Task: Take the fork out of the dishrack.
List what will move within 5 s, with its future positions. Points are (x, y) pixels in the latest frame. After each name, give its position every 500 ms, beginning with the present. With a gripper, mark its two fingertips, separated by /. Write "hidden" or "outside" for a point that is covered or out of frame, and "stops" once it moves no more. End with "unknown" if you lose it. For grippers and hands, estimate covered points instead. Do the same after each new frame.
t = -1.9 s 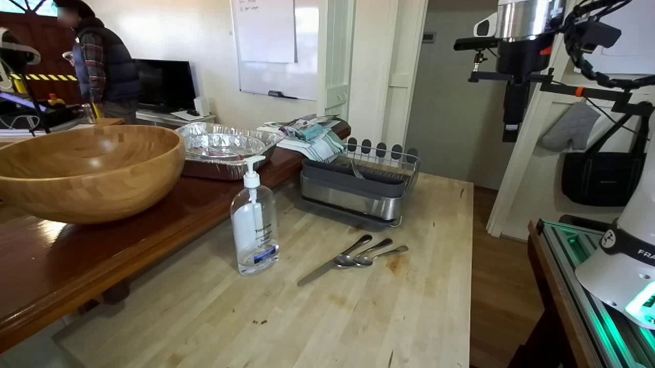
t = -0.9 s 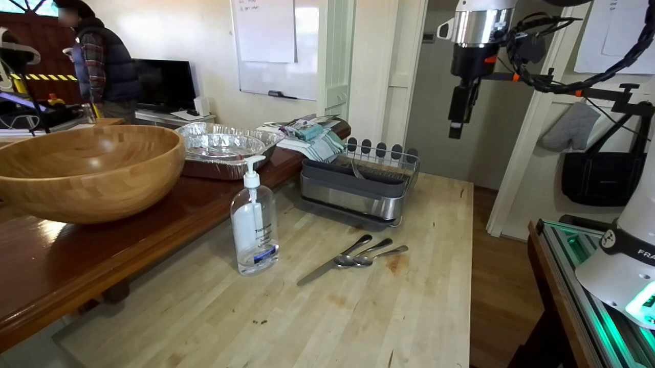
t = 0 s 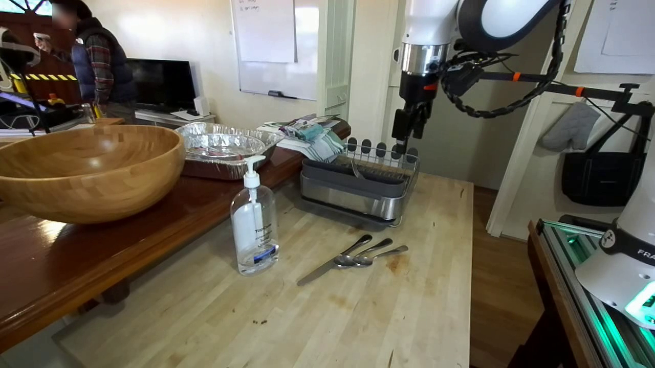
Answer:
gripper: (417, 138)/(402, 152) (407, 145)/(389, 159) (407, 144)/(389, 158) (394, 149)/(376, 161) (378, 158)/(359, 168) (371, 161)/(351, 171) (365, 164)/(345, 173) (357, 171)/(347, 175) (353, 172)/(352, 172) (351, 170)/(350, 170) (349, 161)/(348, 162)

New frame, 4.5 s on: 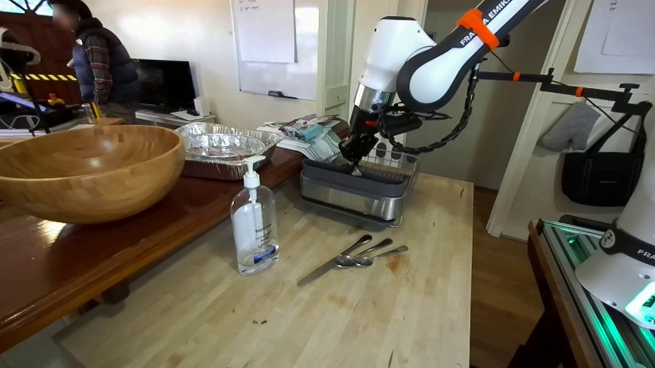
silver fork: (364, 181) (363, 175) (366, 167) (375, 157) (397, 152) (414, 157) (423, 170) (423, 192) (420, 213) (414, 235) (407, 250)
gripper: (351, 170)/(350, 171) (349, 162)/(348, 162) (348, 148)/(347, 148) (355, 136)/(354, 137) (377, 137)/(376, 138) (396, 147)/(395, 148) (402, 167)/(402, 168) (405, 195)/(405, 196) (403, 217)/(403, 218) (400, 241)/(401, 242) (394, 259)/(395, 260)

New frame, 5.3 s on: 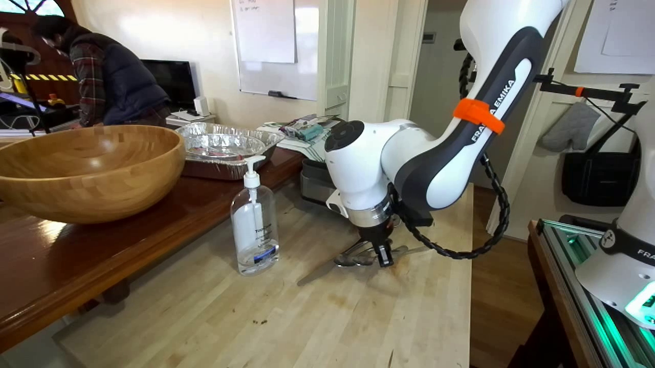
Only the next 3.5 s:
gripper: (387, 261)/(388, 262) (377, 261)/(378, 262) (372, 256)/(373, 265) (367, 244)/(370, 270) (364, 238)/(364, 269) (363, 217)/(352, 242) (376, 194)/(358, 214) (389, 177)/(370, 193)

